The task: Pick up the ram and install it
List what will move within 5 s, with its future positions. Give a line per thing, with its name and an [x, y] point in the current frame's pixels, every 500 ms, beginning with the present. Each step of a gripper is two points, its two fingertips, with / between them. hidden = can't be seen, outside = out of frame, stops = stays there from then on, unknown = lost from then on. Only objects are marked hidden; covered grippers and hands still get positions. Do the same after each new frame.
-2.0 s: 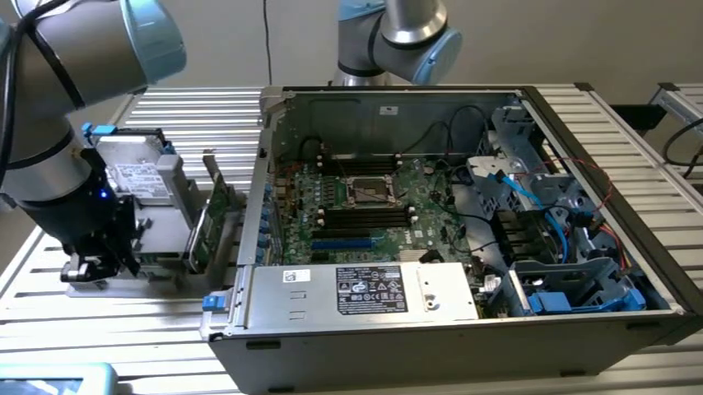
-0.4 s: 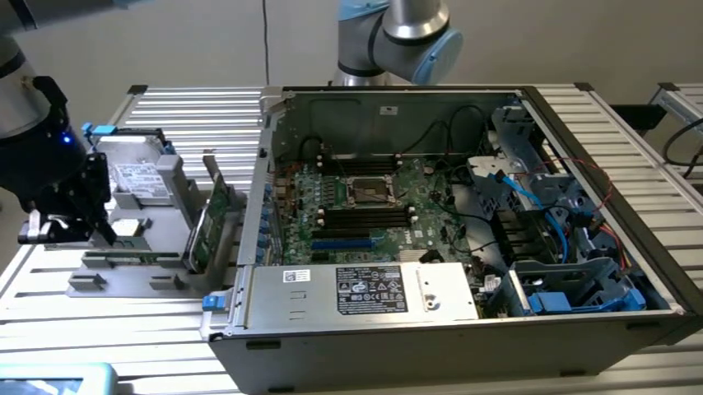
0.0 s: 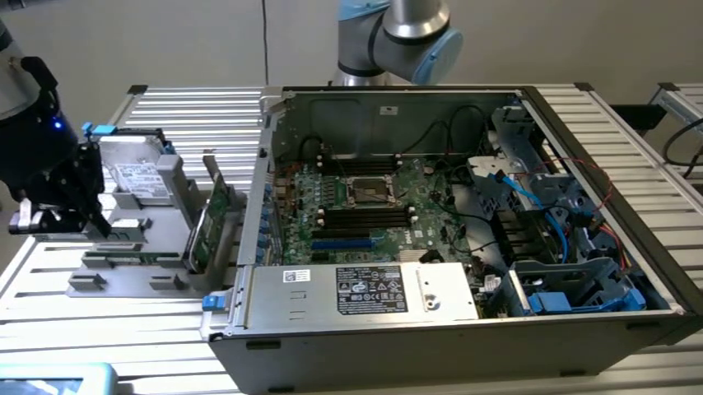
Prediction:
green RAM stick: [90, 235] [84, 224] [80, 210] [79, 195] [83, 191] [93, 189] [104, 187] [118, 185] [134, 182] [151, 179] [168, 175]
gripper: [101, 234]/[100, 237] [95, 222]/[93, 225] [94, 209]/[93, 211] [95, 195]/[94, 198] [100, 190]/[99, 193] [109, 188]/[108, 191] [122, 186]/[120, 189] [135, 184]/[134, 188] [149, 180]/[148, 183] [167, 176]/[166, 179] [188, 174]/[187, 177]

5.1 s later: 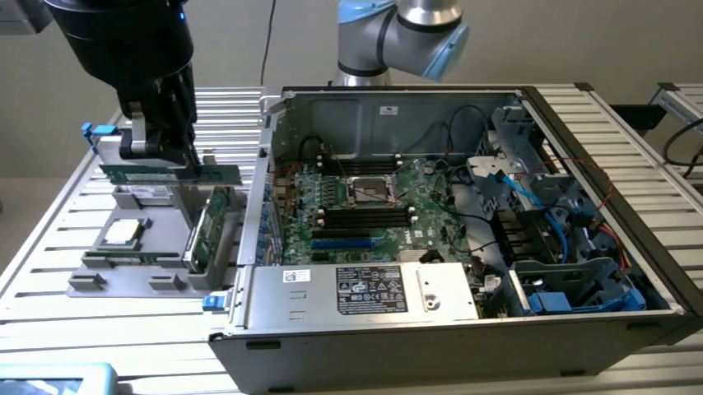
green RAM stick: [171, 174] [190, 174] [209, 173] [228, 173] [252, 172] [276, 171] [297, 170] [314, 167] [327, 163] [341, 160] [355, 156]
gripper: [192, 173]/[191, 176] [211, 172]/[210, 176] [230, 173]/[229, 176] [250, 173]/[250, 176] [273, 172]/[272, 175] [295, 171]/[295, 174] [317, 169]/[318, 172] [335, 167]/[336, 170] [347, 164]/[347, 166] [359, 159]/[359, 162] [371, 156]/[372, 158]

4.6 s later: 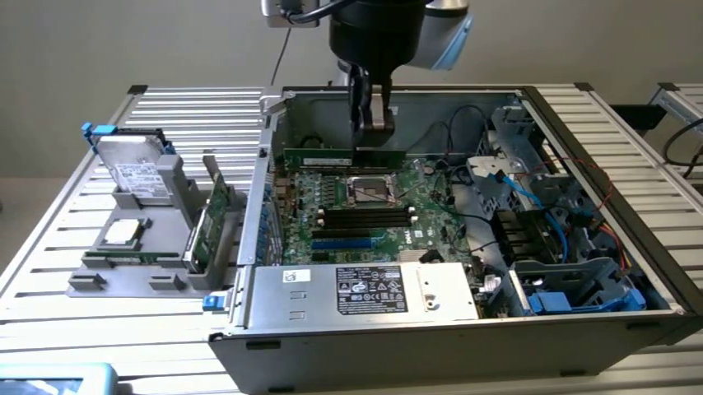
green RAM stick: [344, 159] [358, 155] [369, 152] [370, 152] [370, 150] [369, 148] [368, 146] [368, 144] [367, 142] [367, 145] [367, 149]
gripper: [361, 158]/[362, 161] [374, 155]/[375, 157] [385, 151]/[385, 153] [385, 151]/[385, 153] [384, 150]/[385, 152] [383, 147]/[384, 149] [383, 145]/[383, 147] [381, 140]/[382, 143] [380, 141]/[381, 143] [380, 144]/[380, 146] [380, 148]/[380, 150]

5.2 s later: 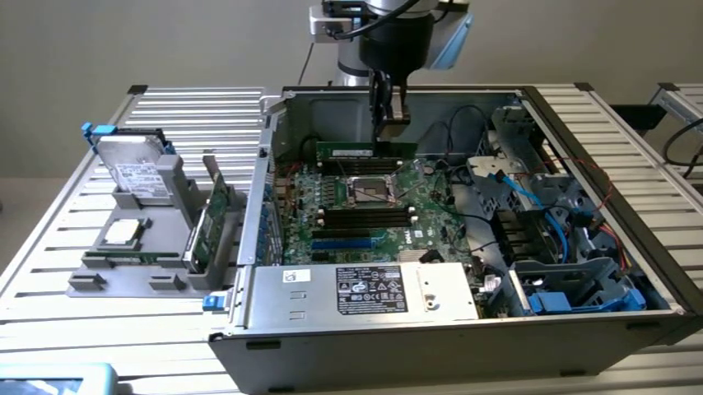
green RAM stick: [367, 150] [368, 154] [370, 158] [370, 162] [370, 167] [370, 171] [370, 176] [370, 181] [369, 186] stops
gripper: [380, 150]/[380, 152] [381, 154]/[382, 156] [383, 157]/[384, 159] [383, 162]/[384, 164] [383, 167]/[383, 169] [382, 171]/[383, 173] [382, 176]/[382, 178] [381, 181]/[381, 182] [380, 185]/[381, 187] stops

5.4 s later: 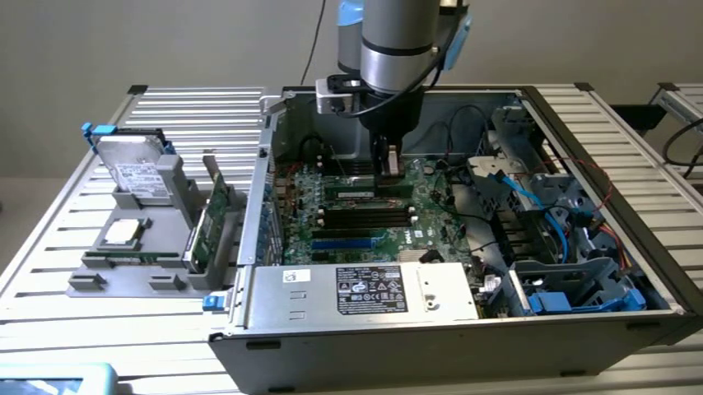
green RAM stick: [369, 192] [369, 194] [368, 196] [368, 198] [368, 200] [368, 200] [368, 200] [368, 201] [368, 203] stops
gripper: [380, 192]/[380, 194] [380, 194]/[380, 196] [380, 196]/[380, 198] [380, 198]/[380, 200] [379, 199]/[380, 201] [379, 199]/[380, 201] [379, 199]/[380, 201] [379, 200]/[380, 202] [379, 203]/[379, 205] stops

